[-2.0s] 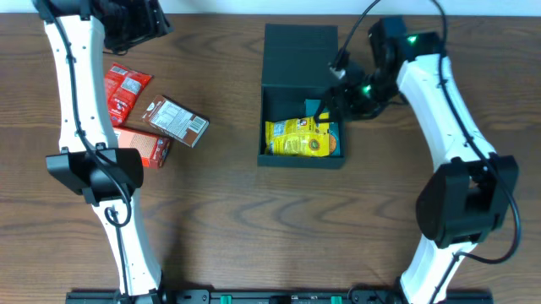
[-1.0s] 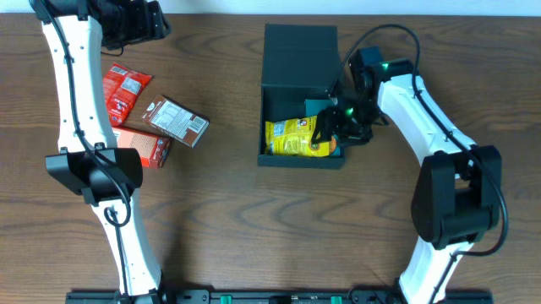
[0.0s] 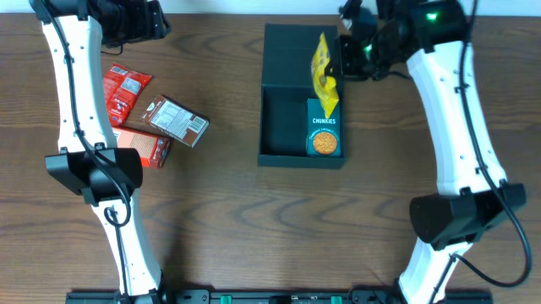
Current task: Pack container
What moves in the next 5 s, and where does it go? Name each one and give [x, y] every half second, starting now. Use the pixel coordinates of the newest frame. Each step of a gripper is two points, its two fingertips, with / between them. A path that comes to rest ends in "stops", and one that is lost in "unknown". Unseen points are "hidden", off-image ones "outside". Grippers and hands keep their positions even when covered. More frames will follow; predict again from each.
yellow candy bag: [324, 76] [319, 104] [295, 130] [287, 132] [285, 125] stops
robot's left gripper: [138, 34]/[169, 29] [138, 34]/[169, 29] [138, 34]/[169, 29] [138, 35]/[169, 30] [138, 37]/[169, 31] [137, 36]/[168, 31] [116, 39]/[148, 34] [120, 68]/[150, 62] [94, 85]/[130, 80] [81, 74]/[113, 71] [96, 85]/[125, 81]
robot's right gripper: [328, 70]/[328, 70] [327, 83]/[327, 83] [300, 102]/[300, 102] [290, 115]/[290, 115] [273, 96]/[278, 113] [283, 78]/[285, 79] [276, 101]/[276, 101] [284, 103]/[284, 103] [264, 107]/[296, 109] [263, 111]/[295, 111] [281, 70]/[315, 69]

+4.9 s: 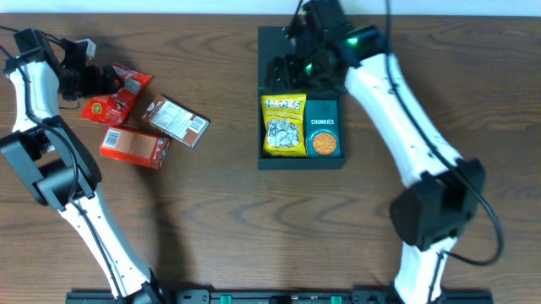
red candy bag: [118, 95] [118, 95] [136, 97] [128, 76] [178, 50] [249, 71] [263, 81] [250, 72] [237, 63] [254, 87] [278, 120]
robot's left gripper: [95, 87]/[124, 83] [103, 89]/[131, 85] [130, 90]/[131, 89] [121, 64]/[122, 64] [163, 33]/[163, 32] [274, 62]/[275, 61] [275, 76]/[276, 76] [272, 45]/[273, 45] [236, 41]/[237, 41] [281, 91]/[282, 91] [284, 119]/[285, 118]
robot's right gripper: [270, 80]/[303, 78] [296, 58]/[331, 59] [296, 57]/[330, 57] [306, 49]/[339, 51] [403, 24]/[440, 38] [455, 36]/[495, 55] [462, 40]/[504, 58] [458, 39]/[499, 57] [455, 40]/[494, 59] stops

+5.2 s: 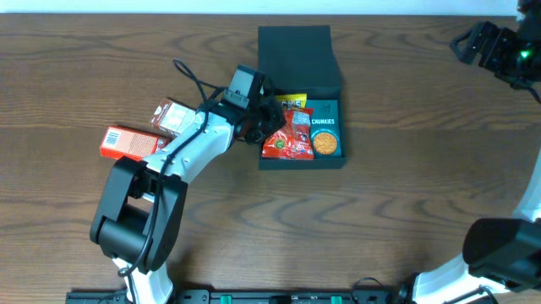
robot's left gripper: [283, 123]/[283, 123] [280, 116]/[299, 102] [258, 82]/[293, 73] [148, 76]/[149, 76] [123, 86]/[134, 83] [128, 85]/[129, 84] [140, 113]/[140, 113] [134, 153]/[145, 118] [128, 158]/[133, 123] [130, 167]/[138, 134] [128, 157]/[137, 138]
robot's right gripper: [452, 42]/[491, 61] [451, 42]/[489, 60] [425, 48]/[453, 56] [311, 110]/[311, 110] [282, 136]/[282, 136] [276, 127]/[276, 127] [270, 95]/[274, 94] [272, 67]/[309, 61] [284, 61]/[320, 58] [287, 60]/[324, 57] [306, 52]/[344, 52]

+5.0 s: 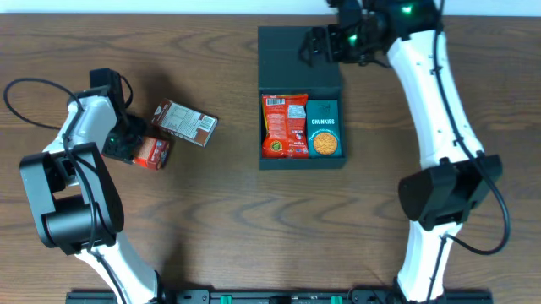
red-orange snack carton: [135, 147] [159, 83] [240, 99] [306, 113] [313, 118] [319, 122] [320, 122] [320, 122] [322, 122] stops
robot's left gripper: [128, 157]/[137, 138] [148, 83]/[165, 69] [273, 86]/[295, 85] [299, 108]/[320, 106] [307, 111]/[330, 110] [291, 100]/[328, 101] [133, 57]/[165, 36] [110, 62]/[143, 39] [109, 61]/[144, 39] [113, 68]/[147, 46] [139, 87]/[174, 70]
robot's right gripper: [306, 52]/[344, 52] [411, 11]/[455, 20] [458, 34]/[502, 50] [454, 45]/[499, 59] [455, 46]/[500, 61] [466, 52]/[488, 59] [350, 92]/[350, 92] [296, 121]/[296, 121] [307, 130]/[307, 130] [317, 101]/[317, 101] [323, 114]/[323, 114]

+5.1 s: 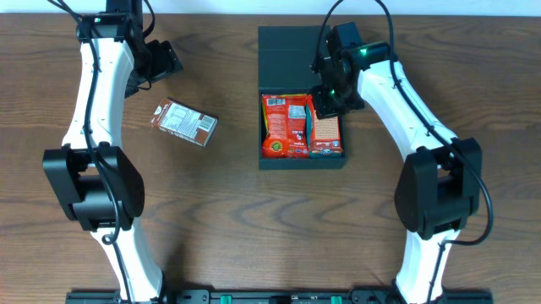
brown carton with white label: [184, 122] [184, 122] [184, 122] [184, 122] [184, 124] [183, 126] [184, 118] [232, 78] [288, 104] [282, 112] [284, 116]
robot's left gripper: [139, 87]/[174, 70] [152, 124]/[177, 102] [181, 134]/[190, 103] [178, 134]/[191, 105] [177, 136]/[192, 108] [180, 139]/[194, 116] [179, 127]/[192, 113] [232, 83]/[250, 74] [275, 105]/[300, 104] [266, 118]/[292, 116] [270, 122]/[299, 120]
robot's right gripper: [323, 113]/[323, 113] [315, 70]/[337, 65] [331, 63]/[374, 58] [333, 62]/[376, 57] [333, 63]/[376, 58] [333, 64]/[376, 59] [354, 59]/[397, 56] [404, 54]/[448, 60] [429, 58]/[474, 67] stops

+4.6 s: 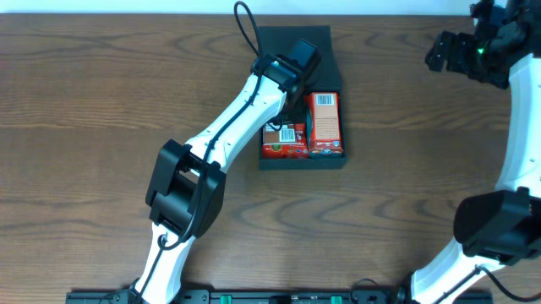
yellow candy bag: hidden hidden hidden [284, 125] [274, 125] hidden hidden hidden [260, 125] stops
red candy bag: [285, 127] [285, 127] [285, 127] [285, 127] [274, 127] [266, 126] [260, 126] stops
red-orange snack carton: [325, 123] [325, 123] [325, 123] [325, 123] [314, 124] [306, 125] [300, 125] [298, 127] stops
brown carton with white label: [281, 113] [285, 117] [286, 119] [287, 121] [278, 122] [271, 122] [265, 122] [264, 125] stops
dark box with hinged lid: [300, 99] [300, 99] [300, 99] [300, 99] [290, 99] [283, 100] [277, 100] stops
robot's left gripper: [266, 119]/[292, 117] [273, 123]/[300, 122] [269, 125]/[306, 128] [222, 54]/[266, 49] [106, 59]/[145, 38] [109, 68]/[147, 49] [112, 74]/[150, 56] [112, 71]/[150, 52] [112, 70]/[149, 52] [112, 70]/[150, 52] [152, 48]/[153, 47]
robot's right gripper: [427, 58]/[472, 68] [427, 59]/[472, 68] [427, 58]/[472, 68] [426, 74]/[426, 74] [338, 122]/[338, 122] [322, 126]/[322, 126] [276, 67]/[276, 67] [252, 112]/[252, 112] [253, 119]/[253, 119] [249, 100]/[249, 100] [321, 52]/[321, 52]

